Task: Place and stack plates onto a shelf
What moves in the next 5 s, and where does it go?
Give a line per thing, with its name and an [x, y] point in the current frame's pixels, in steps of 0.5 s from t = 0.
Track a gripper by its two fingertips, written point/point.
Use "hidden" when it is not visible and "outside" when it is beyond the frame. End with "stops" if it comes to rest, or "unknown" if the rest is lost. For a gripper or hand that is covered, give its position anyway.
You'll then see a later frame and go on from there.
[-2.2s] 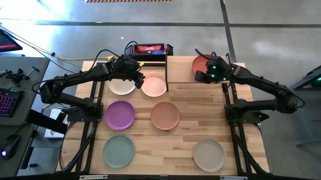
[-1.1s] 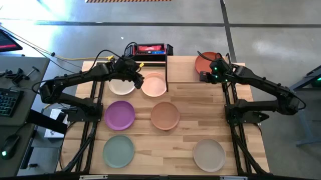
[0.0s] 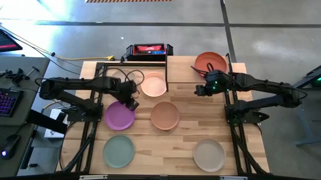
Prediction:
purple plate: [120, 116] [120, 116] [120, 116] [120, 116] [120, 116] [120, 116] [124, 114] [139, 105] [151, 96] [156, 88] [162, 81]
robot's left gripper: [132, 104]/[134, 106] [128, 116]/[130, 118] [127, 123]/[129, 125] [129, 125]/[131, 128] [128, 126]/[130, 128] [128, 127]/[129, 128] [130, 128]/[130, 128] [136, 122]/[136, 122] [144, 106]/[144, 106] [149, 94]/[149, 94] [151, 91]/[151, 91]
robot's right gripper: [194, 93]/[195, 93] [194, 98]/[195, 98] [192, 104]/[193, 104] [190, 111]/[192, 111] [190, 111]/[191, 111] [189, 111]/[190, 111] [189, 113]/[190, 112] [188, 110]/[189, 109] [185, 100]/[188, 99] [178, 85]/[180, 84] [182, 73]/[184, 71]

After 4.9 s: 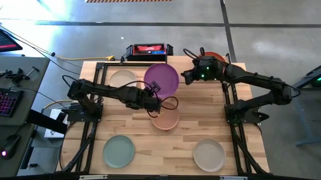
purple plate: [161, 81] [166, 79] [167, 78] [168, 78] [176, 76] [186, 73] [203, 65] [210, 63] [213, 59] [216, 59] [218, 60]
robot's left gripper: [150, 91]/[150, 91] [154, 89]/[154, 89] [157, 88]/[156, 89] [158, 88]/[157, 89] [158, 85]/[156, 88] [154, 79]/[153, 83] [143, 66]/[144, 71] [132, 55]/[133, 60] [127, 52]/[129, 56] stops
robot's right gripper: [181, 73]/[183, 72] [181, 75]/[184, 73] [183, 75]/[183, 75] [183, 75]/[183, 75] [185, 75]/[185, 75] [200, 68]/[200, 68] [219, 64]/[219, 64] [226, 65]/[226, 65] [229, 63]/[229, 63] [230, 65]/[230, 65] [233, 67]/[233, 67]

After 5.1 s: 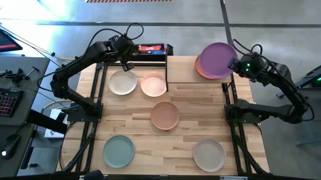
purple plate: [219, 60] [218, 60] [217, 60] [215, 60] [212, 62] [212, 64] [211, 64] [210, 64] stops
robot's left gripper: [125, 50]/[127, 54] [126, 51]/[128, 55] [127, 51]/[129, 56] [127, 51]/[129, 56] [127, 51]/[129, 56] [127, 51]/[129, 56] [127, 51]/[129, 56] [127, 51]/[129, 56] [127, 51]/[129, 56] [128, 57]/[130, 61] [124, 73]/[126, 76]
robot's right gripper: [233, 67]/[233, 67] [235, 66]/[235, 66] [229, 72]/[229, 72] [223, 71]/[223, 71] [223, 71]/[223, 71] [223, 72]/[223, 72] [223, 69]/[225, 71] [223, 70]/[224, 72] [219, 71]/[221, 73] [216, 74]/[218, 76] [203, 78]/[204, 79]

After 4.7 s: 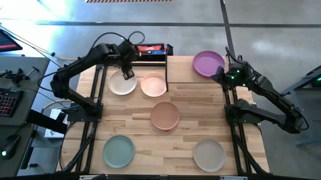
cream plate: [122, 82] [122, 82] [122, 82] [122, 82] [122, 82] [122, 82] [122, 82] [119, 84] [124, 87] [135, 92] [138, 101]
robot's left gripper: [128, 63]/[130, 66] [123, 78]/[125, 81] [123, 86]/[125, 89] [128, 90]/[130, 93] [130, 91]/[132, 94] [129, 92]/[131, 95] [129, 93]/[129, 94] [124, 95]/[124, 95] [124, 100]/[124, 100] [127, 105]/[127, 106] [127, 114]/[127, 114]
robot's right gripper: [211, 76]/[212, 78] [200, 81]/[200, 81] [193, 92]/[194, 92] [191, 95]/[191, 95] [190, 95]/[191, 95] [190, 95]/[191, 95] [190, 95]/[191, 95] [190, 95]/[191, 94] [189, 93]/[190, 93] [182, 98]/[183, 98] [171, 108]/[171, 108]

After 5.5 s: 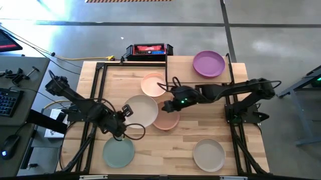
cream plate: [140, 111] [142, 111] [144, 111] [146, 111] [146, 111] [148, 108] [158, 100] [174, 89] [189, 77] [202, 68] [210, 62]
robot's left gripper: [125, 119]/[125, 119] [128, 118]/[128, 118] [129, 118]/[129, 118] [131, 119]/[131, 119] [132, 117]/[131, 119] [129, 113]/[128, 117] [129, 108]/[128, 111] [130, 106]/[129, 110] [132, 96]/[132, 100] [133, 81]/[133, 85] [132, 75]/[133, 79]
robot's right gripper: [162, 108]/[164, 108] [158, 108]/[161, 108] [159, 107]/[162, 107] [160, 106]/[161, 106] [161, 106]/[161, 106] [162, 104]/[162, 104] [178, 96]/[178, 96] [189, 84]/[189, 84] [206, 74]/[206, 74] [217, 72]/[217, 72] [224, 70]/[224, 70]

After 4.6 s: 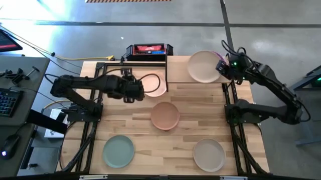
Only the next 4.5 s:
cream plate: [205, 66] [210, 61] [209, 60] [208, 61] [208, 62] [210, 63] stops
robot's left gripper: [133, 79]/[134, 83] [132, 74]/[132, 78] [132, 74]/[132, 78] [132, 73]/[133, 77] [133, 73]/[133, 77] [133, 73]/[133, 77] [133, 73]/[133, 77] [133, 80]/[134, 84] [129, 91]/[130, 95] [123, 102]/[124, 106]
robot's right gripper: [219, 72]/[219, 72] [224, 69]/[224, 69] [221, 68]/[221, 68] [221, 67]/[221, 68] [220, 67]/[222, 69] [221, 73]/[224, 75] [221, 71]/[223, 73] [201, 77]/[202, 77] [189, 110]/[190, 110] [191, 131]/[193, 130]

